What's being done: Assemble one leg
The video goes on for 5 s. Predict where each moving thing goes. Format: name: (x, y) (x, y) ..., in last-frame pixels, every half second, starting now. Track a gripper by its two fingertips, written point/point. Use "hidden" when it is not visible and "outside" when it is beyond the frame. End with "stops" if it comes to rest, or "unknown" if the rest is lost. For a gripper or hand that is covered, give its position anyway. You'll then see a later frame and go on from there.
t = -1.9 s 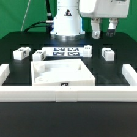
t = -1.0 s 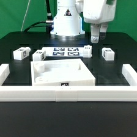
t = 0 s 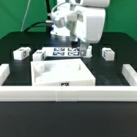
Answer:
white square tabletop: (61, 74) (61, 74) (61, 74) (61, 74) (61, 74) (61, 74) (64, 74) (69, 75) (85, 76) (98, 75) (99, 76)
gripper: (82, 55)/(75, 48) (78, 57)/(71, 49) (65, 62)/(58, 55) (63, 66)/(57, 58) (61, 71)/(55, 62) (59, 69)/(56, 64) (58, 67)/(57, 66) (62, 67)/(62, 66) (83, 68)/(82, 67) (93, 67)/(93, 66) (94, 67)/(93, 67)

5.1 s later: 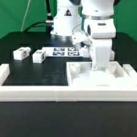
gripper: (94, 67)/(93, 67) (95, 71)/(92, 63) (96, 72)/(91, 63) (98, 57)/(95, 50) (99, 53)/(97, 46) (95, 52)/(103, 47) (99, 49)/(115, 46) (101, 49)/(120, 47) (100, 48)/(118, 47) (101, 46)/(118, 44) (101, 49)/(118, 47)

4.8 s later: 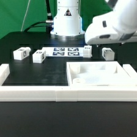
white table leg: (108, 54) (108, 54) (109, 54) (110, 54) (110, 53) (112, 48) (113, 44) (116, 38) (118, 37) (117, 38) (117, 40)
gripper: (101, 46)/(118, 45) (101, 51)/(118, 50) (103, 53)/(116, 53) (106, 53)/(114, 53) (106, 47)/(113, 47) (107, 32)/(115, 32) (108, 43)/(116, 42) (111, 36)/(119, 35) (114, 36)/(123, 35) (114, 36)/(122, 35) (112, 41)/(121, 40)

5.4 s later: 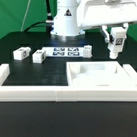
white table leg: (117, 42) (119, 44) (122, 48) (127, 54) (126, 60) (125, 64) (125, 67) stops
gripper: (111, 41)/(120, 40) (113, 45)/(123, 44) (115, 47)/(125, 46) (122, 55)/(132, 54) (120, 60)/(130, 58) (119, 64)/(129, 62) (119, 67)/(128, 65) (116, 68)/(131, 65) (112, 69)/(134, 65) (114, 53)/(136, 50) (117, 55)/outside

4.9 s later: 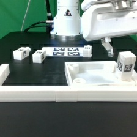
white square tabletop: (98, 76) (98, 76) (98, 76) (98, 76) (98, 76) (99, 76) (101, 76) stops
gripper: (116, 55)/outside (114, 56)/(136, 51) (114, 59)/(136, 53) (112, 62)/(135, 56) (119, 61)/(129, 58) (120, 61)/(131, 59) (120, 59)/(132, 60) (125, 59)/(134, 61) (126, 59)/(134, 62) (116, 61)/outside (118, 61)/outside

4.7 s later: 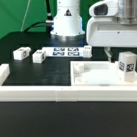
gripper: (116, 62)/outside (117, 63)/outside (122, 62)/(133, 61) (121, 62)/(133, 61) (124, 60)/(135, 63) (127, 60)/(135, 63) (120, 58)/outside (118, 62)/outside (116, 64)/outside (123, 63)/(133, 62) (122, 63)/(134, 63)

